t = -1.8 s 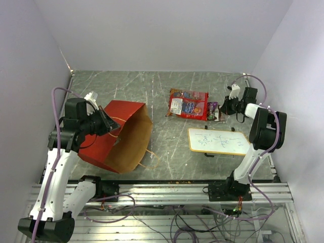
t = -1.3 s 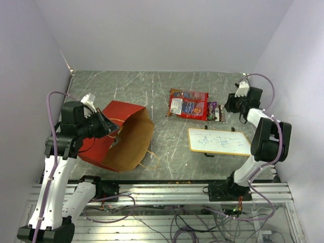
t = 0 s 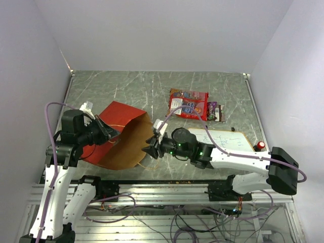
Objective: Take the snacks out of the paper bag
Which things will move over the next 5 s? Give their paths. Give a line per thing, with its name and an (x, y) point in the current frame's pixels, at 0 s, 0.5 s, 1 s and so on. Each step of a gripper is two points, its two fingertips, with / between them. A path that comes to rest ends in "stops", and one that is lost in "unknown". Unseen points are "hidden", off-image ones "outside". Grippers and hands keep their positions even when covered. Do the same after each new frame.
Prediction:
red paper bag: (119, 136) (119, 136) (118, 138) (117, 137) (116, 137) (115, 138) (113, 138) (112, 140) stops
silver snack packet: (114, 142) (114, 142) (113, 143) (110, 145) (110, 143) (109, 143) (107, 144) (105, 146) (105, 145) (106, 146) (109, 147)
robot's left gripper: (119, 132)/(119, 132) (119, 134)/(119, 134) (119, 133)/(119, 133) (118, 129)/(118, 129) (118, 126)/(118, 126) (118, 127)/(118, 127) (117, 125)/(117, 125) (116, 122)/(116, 122) (116, 123)/(116, 123) (115, 124)/(115, 124) (116, 126)/(116, 126)
robot's right gripper: (142, 148)/(145, 141) (133, 154)/(136, 145) (124, 153)/(127, 142) (117, 140)/(123, 129) (115, 131)/(120, 123) (114, 133)/(120, 124) (110, 137)/(116, 125) (106, 134)/(112, 124) (109, 130)/(111, 127) (113, 130)/(113, 130) (125, 132)/(125, 131)

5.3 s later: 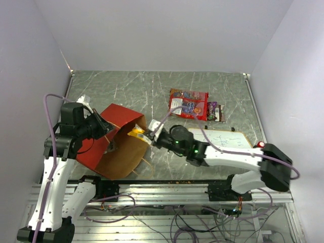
yellow snack packet: (139, 134) (184, 115) (221, 101) (228, 110) (228, 110) (229, 112) hidden (229, 112) stops
robot's left gripper: (115, 127)/(115, 127) (117, 122)/(117, 122) (119, 119)/(119, 119) (120, 119)/(120, 119) (120, 120)/(120, 120) (120, 120)/(120, 120) (120, 120)/(120, 120) (120, 121)/(120, 121) (119, 120)/(119, 120) (117, 116)/(117, 116) (116, 118)/(116, 118)
robot's right gripper: (143, 133)/(143, 133) (186, 108)/(186, 108) (228, 102)/(228, 102) (233, 108)/(233, 108) (231, 106)/(232, 106) (232, 104)/(237, 103) (191, 107)/(198, 105) (143, 142)/(149, 133) (122, 151)/(133, 134) (113, 142)/(124, 127) (118, 130)/(127, 121)

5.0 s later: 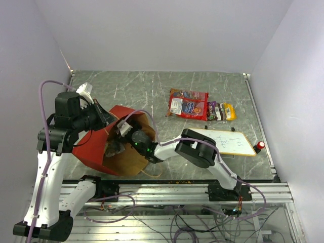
red paper bag: (114, 142) (112, 139) (111, 138) (112, 137) (112, 138) (114, 139) (114, 139) (114, 139) (114, 139) (115, 138) (118, 133)
brown candy packet: hidden hidden hidden hidden (138, 139) (152, 126) (184, 113) (212, 106) (219, 110) stops
silver snack packet: (114, 149) (112, 147) (111, 146) (112, 145) (114, 145) (115, 145) (115, 145) (115, 145) (115, 145) (116, 144) (121, 139)
robot's left gripper: (116, 118)/(116, 118) (117, 119)/(117, 119) (115, 121)/(115, 121) (115, 125)/(115, 125) (115, 120)/(115, 120) (116, 120)/(116, 120) (117, 120)/(117, 120) (118, 120)/(118, 120) (118, 120)/(118, 120) (118, 115)/(118, 115) (119, 110)/(119, 110)
robot's right gripper: (118, 131)/(127, 121) (112, 129)/(121, 120) (114, 126)/(115, 125) (119, 129)/(120, 128) (143, 141)/(143, 141) (160, 129)/(160, 129) (194, 96)/(195, 96) (215, 107)/(216, 107) (220, 112)/(220, 112) (214, 106)/(225, 110) (163, 117)/(173, 114)

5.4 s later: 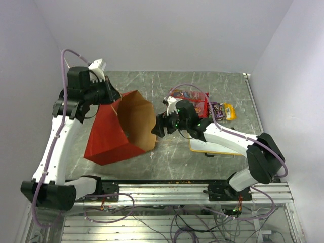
red paper bag: (120, 129) (131, 125) (129, 137) (127, 143) (126, 146) (124, 147) (122, 147) (124, 148) (124, 146) stops
silver snack packet: (125, 135) (133, 132) (128, 141) (126, 147) hidden hidden hidden hidden hidden (137, 151) (156, 136)
robot's left gripper: (122, 95)/(122, 95) (138, 100)/(138, 100) (124, 129)/(124, 129) (125, 133)/(125, 133) (125, 138)/(125, 138) (126, 131)/(126, 131) (127, 132)/(127, 132) (122, 137)/(122, 137) (125, 133)/(125, 133) (129, 122)/(129, 122) (124, 121)/(124, 121)
robot's right gripper: (152, 131)/(161, 126) (149, 145)/(158, 139) (149, 157)/(156, 146) (156, 163)/(157, 147) (123, 164)/(121, 150) (107, 159)/(105, 146) (101, 153)/(99, 145) (111, 143)/(111, 142) (118, 138)/(118, 138) (139, 150)/(139, 150) (161, 136)/(161, 136)

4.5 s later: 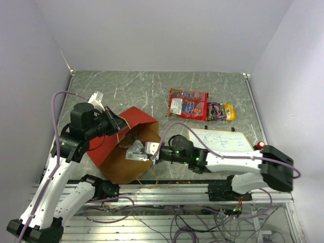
silver snack packet: (137, 151) (157, 135) (175, 111) (185, 98) (186, 96) (186, 98) stops
robot's left gripper: (129, 122)/(129, 122) (124, 121)/(124, 121) (124, 118)/(124, 118) (124, 117)/(124, 117) (122, 120)/(122, 120) (124, 122)/(124, 122) (126, 124)/(126, 124) (126, 123)/(126, 123) (126, 124)/(126, 124) (126, 121)/(126, 121) (127, 119)/(127, 119)
robot's right gripper: (140, 150)/(140, 150) (162, 135)/(162, 135) (182, 104)/(182, 103) (190, 98)/(190, 98) (191, 93)/(191, 93) (185, 96)/(196, 96) (190, 110)/(205, 110) (158, 119)/(171, 113) (142, 164)/(144, 147) (128, 164)/(124, 150) (120, 154)/(114, 143)

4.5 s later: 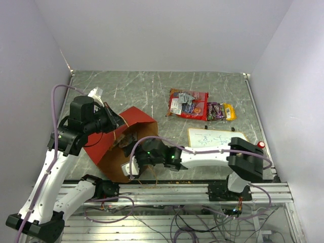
yellow candy packet: (117, 141) hidden hidden hidden hidden (131, 164) (145, 151) hidden (222, 98) (227, 105) hidden
robot's right gripper: (127, 163)/(122, 150) (120, 153)/(114, 142) (116, 150)/(111, 140) (112, 145)/(109, 138) (113, 143)/(112, 141) (120, 151)/(120, 151) (146, 153)/(146, 153) (190, 92)/(190, 92) (223, 84)/(224, 84) (230, 102)/(230, 102) (224, 104)/(226, 103)

